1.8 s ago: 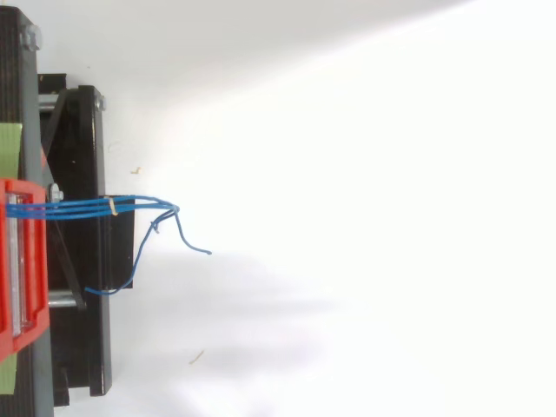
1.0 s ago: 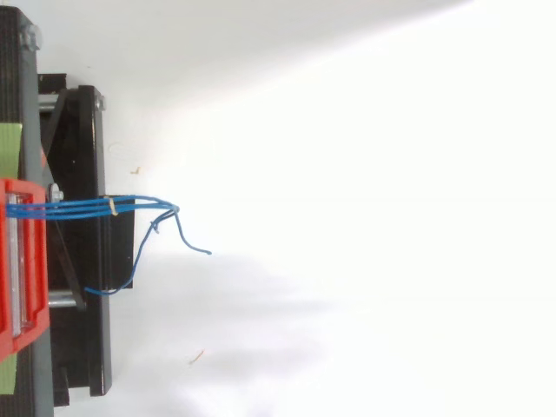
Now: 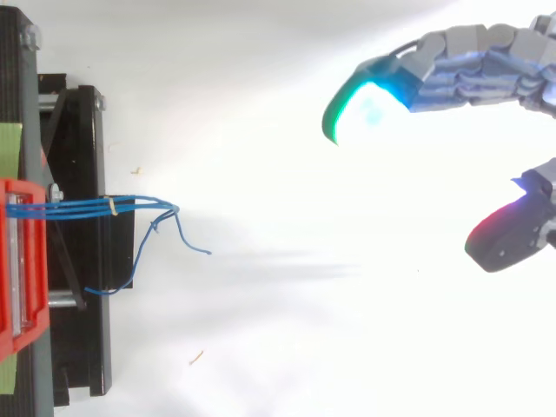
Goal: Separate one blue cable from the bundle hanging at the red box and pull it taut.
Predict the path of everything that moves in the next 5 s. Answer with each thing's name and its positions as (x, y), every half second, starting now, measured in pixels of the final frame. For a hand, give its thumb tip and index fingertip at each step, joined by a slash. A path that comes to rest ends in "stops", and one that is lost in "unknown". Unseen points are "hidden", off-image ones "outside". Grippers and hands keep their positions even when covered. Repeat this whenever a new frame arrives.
blue cable with yellow band: (119, 206) (119, 206) (119, 206) (119, 206) (119, 206) (119, 206) (118, 207) (117, 206) (123, 203) (135, 206) (149, 210)
bundle of blue cables: (117, 222) (117, 222) (117, 222) (117, 222) (117, 222) (117, 222) (118, 223) (118, 221) (121, 218) (125, 220) (128, 223)
robot hand: (469, 243)/(343, 148) (410, 221)/(313, 133) (344, 193)/(267, 121) (307, 179)/(237, 114) (252, 194)/(187, 135) (207, 218)/(145, 168) (191, 233)/(128, 195) (184, 253)/(121, 222) (171, 245)/(121, 224) (170, 242)/(130, 223) (171, 242)/(142, 223)

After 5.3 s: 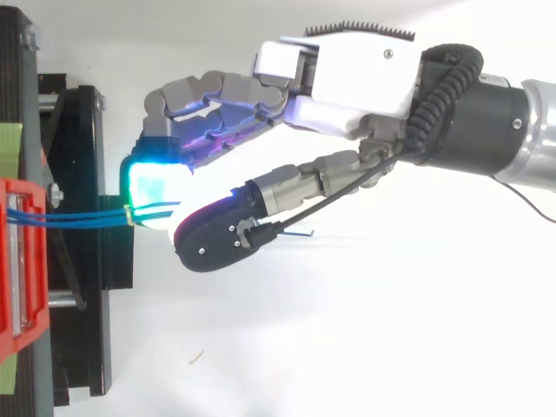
blue cable with yellow band: (157, 213) (154, 221) (155, 228) (156, 232) (156, 233) (149, 238) (146, 242) (152, 238) (158, 235) (168, 233) (189, 240)
bundle of blue cables: (130, 225) (130, 233) (130, 243) (130, 249) (129, 252) (127, 255) (113, 264) (111, 263) (110, 262) stops
robot hand: (172, 242)/(149, 223) (173, 249)/(154, 234) (186, 270)/(161, 242) (189, 274)/(167, 247) (182, 261)/(169, 248) (183, 275)/(169, 252) (193, 290)/(170, 254) (186, 276)/(170, 252) (179, 261)/(170, 250) (174, 250)/(170, 250) (173, 255)/(169, 258)

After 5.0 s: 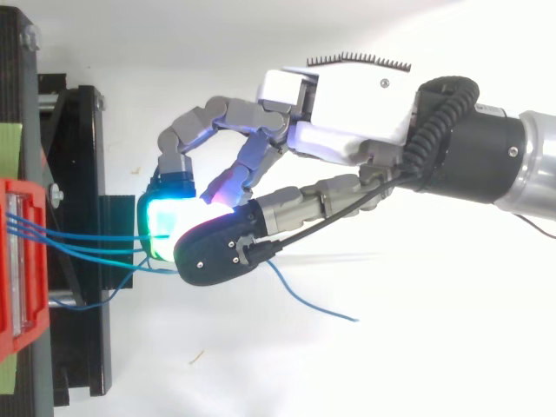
blue cable with yellow band: (189, 240) (207, 242) (194, 235) (182, 229) (172, 231) (168, 235) (165, 235) (165, 236) (165, 236) (165, 236) (169, 240)
robot hand: (173, 255)/(169, 258) (173, 254)/(169, 256) (173, 246)/(169, 251) (173, 235)/(169, 245) (174, 238)/(171, 246) (177, 242)/(172, 248) (179, 250)/(174, 248) (176, 249)/(174, 248) (176, 249)/(176, 248) (176, 249)/(176, 247) (186, 253)/(185, 251)

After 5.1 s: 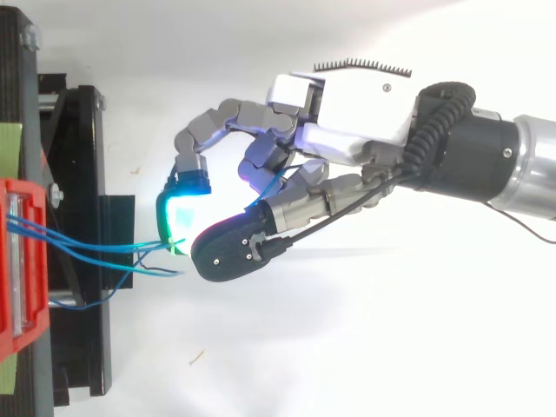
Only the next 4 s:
blue cable with yellow band: (169, 242) (181, 246) (191, 250) (201, 254) (201, 262) stops
robot hand: (189, 254)/(187, 252) (203, 260)/(203, 256) (220, 267)/(221, 260) (236, 274)/(239, 263) (236, 287)/(238, 272) stops

